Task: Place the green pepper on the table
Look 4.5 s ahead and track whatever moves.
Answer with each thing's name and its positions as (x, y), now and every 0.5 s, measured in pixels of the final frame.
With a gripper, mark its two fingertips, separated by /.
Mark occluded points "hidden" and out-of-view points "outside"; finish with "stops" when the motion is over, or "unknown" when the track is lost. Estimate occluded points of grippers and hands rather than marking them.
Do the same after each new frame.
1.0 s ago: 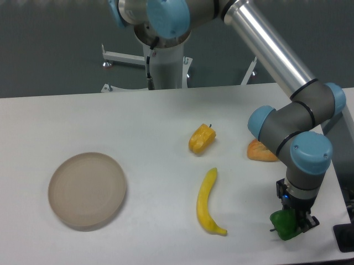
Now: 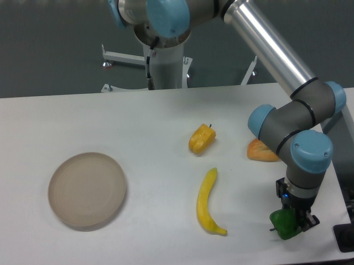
green pepper: (286, 224) (271, 213) (225, 185) (192, 169) (166, 156) (152, 152) (152, 154) stops
gripper: (297, 225)/(289, 213) (290, 217)/(281, 205) (238, 187)/(230, 176) (184, 157)/(176, 148) (166, 149)/(157, 141) (160, 151)/(151, 143) (160, 153)/(151, 145) (165, 156)/(148, 142) (179, 162)/(155, 145) (235, 182)/(211, 163)

